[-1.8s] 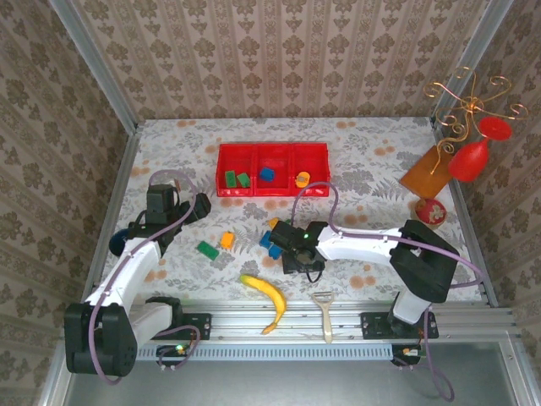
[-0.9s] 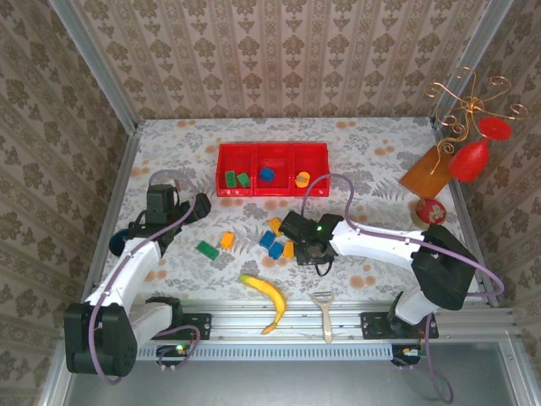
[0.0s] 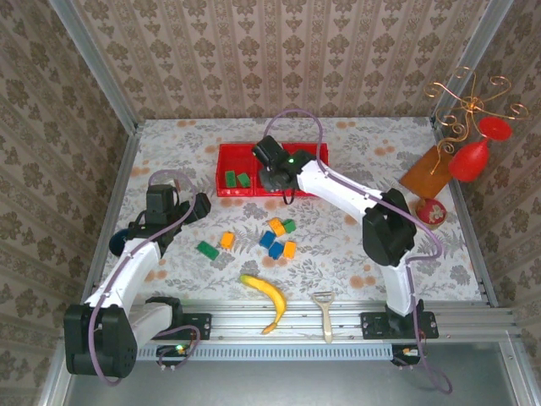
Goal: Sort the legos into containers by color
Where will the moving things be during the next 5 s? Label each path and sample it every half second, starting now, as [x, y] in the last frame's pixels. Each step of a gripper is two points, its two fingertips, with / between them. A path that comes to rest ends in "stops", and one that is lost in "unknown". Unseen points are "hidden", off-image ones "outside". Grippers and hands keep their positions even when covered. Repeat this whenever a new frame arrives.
robot's right gripper: [271, 181]/[280, 179] [274, 169]/[281, 167] [271, 167]/[284, 163] [272, 170]/[287, 166] [278, 187]/[295, 183] [282, 207]/[298, 204] [280, 218]/[297, 214] [278, 229]/[294, 224] [276, 231]/[292, 225] [271, 225]/[285, 220] [267, 225]/[280, 220]

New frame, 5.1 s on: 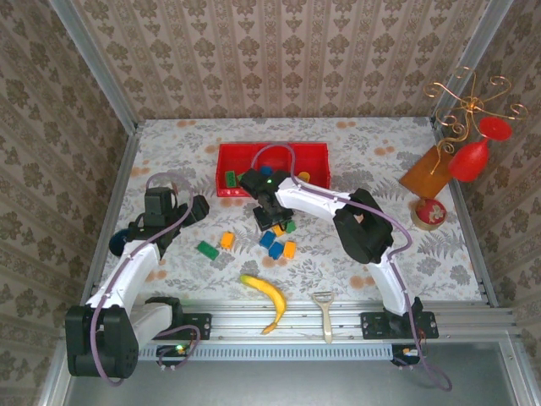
long orange lego brick: [276, 227] [276, 227] [274, 227] [276, 220] [290, 198] [309, 178] [314, 173] [310, 173] [311, 176] [311, 179] hidden
robot's left gripper: [176, 215]/[201, 203] [175, 216]/[201, 204] [175, 216]/[201, 204] [174, 216]/[200, 204] [174, 216]/[200, 204] [174, 216]/[199, 204] [174, 216]/[199, 204] [174, 216]/[199, 204] [174, 219]/[199, 206] [176, 234]/[201, 222] [188, 252]/[214, 242]
robot's right gripper: [267, 226]/[280, 220] [269, 225]/[280, 220] [271, 227]/[282, 221] [273, 223]/[278, 220] [287, 189]/[293, 187] [309, 173]/[315, 172] [314, 167]/[320, 166] [311, 166]/[317, 165] [306, 162]/[318, 161] [304, 167]/[320, 164] [296, 189]/[324, 183]

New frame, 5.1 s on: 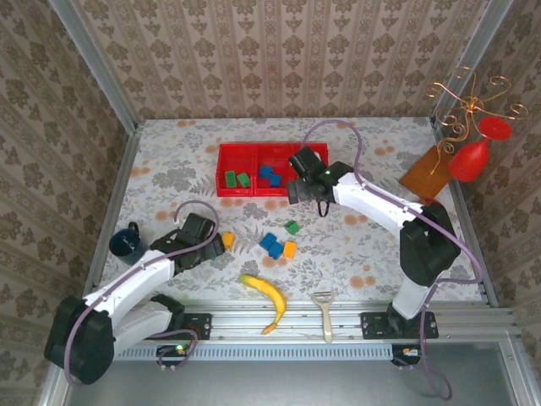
long green lego brick: hidden hidden hidden [206, 253] hidden hidden hidden hidden hidden [243, 167] [243, 167]
robot's left gripper: [189, 253]/[215, 244] [193, 252]/[216, 245] [197, 252]/[214, 248] [202, 249]/[211, 247] [203, 239]/[212, 237] [202, 198]/[211, 196] [222, 166]/[230, 166] [233, 159]/[241, 159] [232, 157]/[245, 158] [224, 155]/[240, 155] [199, 173]/[224, 171]
robot's right gripper: [298, 192]/[327, 187] [302, 194]/[332, 191] [302, 192]/[334, 190] [303, 191]/[335, 190] [302, 194]/[334, 192] [296, 202]/[328, 199] [295, 210]/[327, 206] [292, 213]/[323, 210] [286, 226]/[313, 221] [280, 237]/[301, 230] [275, 245]/[294, 237]

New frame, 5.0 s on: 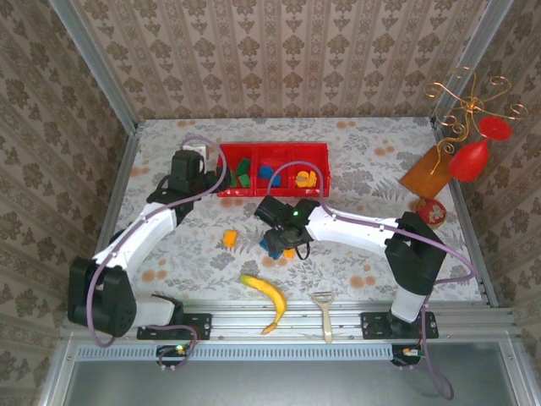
robot's left gripper: [199, 173]/[224, 171] [178, 190]/[208, 183] [171, 193]/[200, 185] [166, 197]/[196, 188] [165, 198]/[194, 187] stops
robot's right gripper: [275, 245]/[294, 237] [272, 248]/[290, 239] [271, 251]/[289, 242] [271, 252]/[289, 242] [268, 251]/[285, 240] [267, 255]/[282, 243] [271, 255]/[286, 243] [274, 255]/[288, 244] [274, 254]/[284, 246] [276, 249]/[285, 241] [277, 207]/[288, 201]

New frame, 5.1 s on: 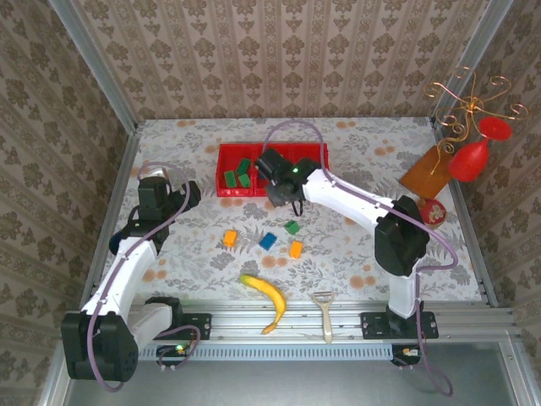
robot's right gripper: [278, 196]/[289, 191] [269, 164]/[279, 161] [270, 163]/[283, 159] [269, 163]/[286, 157] [274, 187]/[295, 180] [289, 227]/[315, 222] [286, 244]/[310, 241] [287, 249]/[308, 247] [292, 250]/[310, 249] [295, 250]/[308, 249] [298, 248]/[307, 248]

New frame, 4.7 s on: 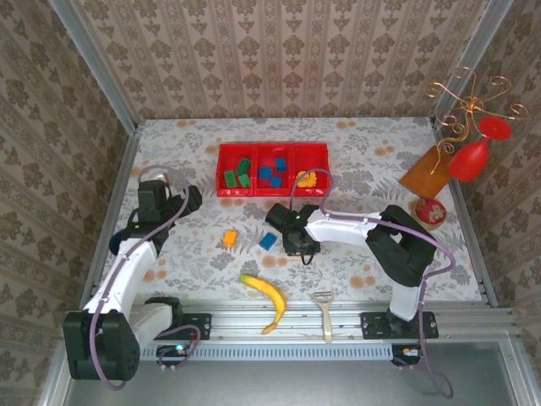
robot's left gripper: [166, 204]/[193, 192] [165, 204]/[192, 193] [165, 204]/[192, 192] [164, 203]/[191, 191] [163, 206]/[190, 194] [162, 208]/[189, 195] [164, 212]/[191, 200] [176, 221]/[205, 211] [202, 234]/[229, 233] [213, 240]/[238, 241] [217, 240]/[238, 241]
robot's right gripper: [297, 249]/[306, 249] [303, 245]/[312, 244] [312, 226]/[322, 226] [314, 200]/[324, 200] [311, 177]/[320, 176] [306, 164]/[315, 163] [304, 161]/[317, 159] [307, 164]/[325, 162] [308, 186]/[338, 184] [314, 192]/[345, 193] [314, 191]/[345, 194]

